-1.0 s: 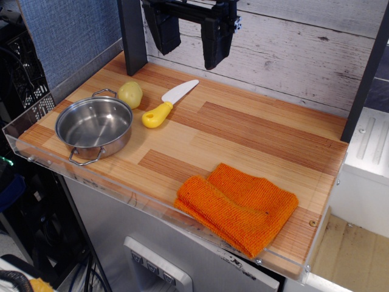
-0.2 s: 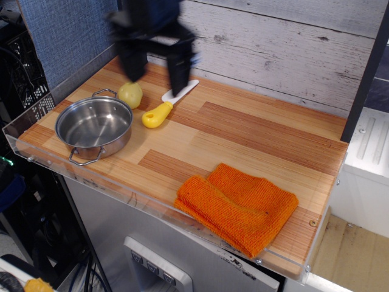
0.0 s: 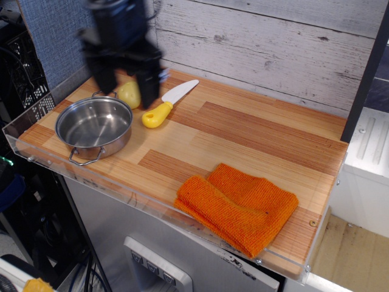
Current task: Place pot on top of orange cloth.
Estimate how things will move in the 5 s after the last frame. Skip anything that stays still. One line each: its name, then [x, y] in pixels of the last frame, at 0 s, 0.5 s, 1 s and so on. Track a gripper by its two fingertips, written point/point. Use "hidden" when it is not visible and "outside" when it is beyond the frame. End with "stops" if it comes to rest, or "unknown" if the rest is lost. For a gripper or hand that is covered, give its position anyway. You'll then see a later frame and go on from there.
steel pot: [94, 127] [94, 127] [91, 125] [84, 121] [72, 93] [147, 101] [175, 131] [202, 162] [221, 179] [229, 173] [229, 166]
orange cloth: [237, 207] [237, 207] [237, 207] [237, 207] [237, 207] [237, 207] [237, 207] [237, 207] [244, 215] [255, 225] [255, 225]
black robot gripper: [108, 92]/[148, 106] [88, 133]/[124, 147] [92, 144]/[119, 156] [110, 142]/[118, 146] [100, 104]/[109, 108] [173, 115]/[181, 119] [197, 151]/[205, 155] [221, 187]/[230, 191] [236, 211]/[244, 215] [247, 212]/[255, 216] [246, 206]/[255, 211]

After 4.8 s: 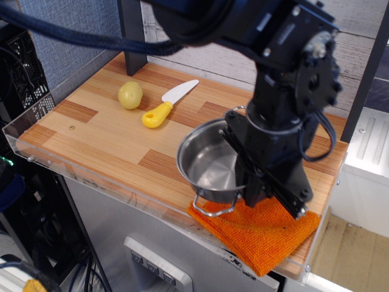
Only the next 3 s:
steel pot: [225, 160] [235, 175] [246, 190] [243, 189] stops
black robot gripper: [243, 200]/[252, 205] [251, 215]/[259, 220] [258, 231]/[267, 235] [246, 210]/[262, 224] [202, 128]/[235, 147] [157, 45]/[203, 63] [141, 21]/[188, 36]

